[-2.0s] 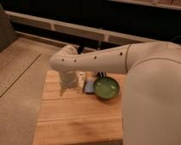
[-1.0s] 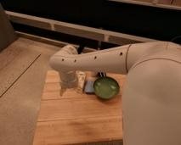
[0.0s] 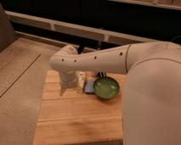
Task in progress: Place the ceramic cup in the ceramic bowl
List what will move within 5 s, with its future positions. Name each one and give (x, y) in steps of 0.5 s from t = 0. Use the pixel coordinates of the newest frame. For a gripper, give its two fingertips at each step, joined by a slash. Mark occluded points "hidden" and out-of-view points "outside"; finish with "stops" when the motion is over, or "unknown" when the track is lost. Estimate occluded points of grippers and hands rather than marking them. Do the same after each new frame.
robot's right gripper: (63, 96)/(81, 94) (66, 85)/(83, 82) (72, 75)/(89, 72) (78, 75)/(94, 72) (92, 68)/(107, 65) (99, 59)/(114, 58) (99, 59)/(114, 58) (98, 51)/(113, 48) (92, 54)/(106, 52) (93, 57)/(106, 55) (96, 60)/(108, 59)

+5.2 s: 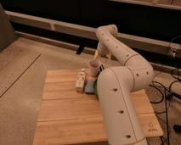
white ceramic cup: (94, 68) (94, 68) (94, 68) (94, 68) (93, 68) (92, 65) (89, 60) (87, 59) (91, 65) (96, 69) (98, 71)
robot's right gripper: (95, 61)/(107, 60) (94, 62)/(107, 60) (93, 65)/(105, 63) (94, 67)/(105, 64) (97, 69)/(99, 69) (96, 64)/(97, 64) (93, 59)/(94, 59) (89, 58)/(90, 58) (95, 65)/(96, 65) (101, 70)/(102, 70) (100, 73)/(101, 73)

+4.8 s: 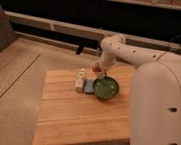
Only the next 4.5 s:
white ceramic cup: (98, 70) (99, 73) (100, 76) (100, 78) (99, 78) (99, 81) (99, 83) (100, 83) stops
robot's right gripper: (103, 71)/(104, 71) (99, 76)/(100, 76) (105, 78)/(106, 79) (105, 80)/(106, 80) (103, 79)/(104, 79) (101, 79)/(103, 80) (101, 83)/(107, 84) (101, 82)/(116, 86) (99, 80)/(115, 84) (97, 76)/(114, 80)

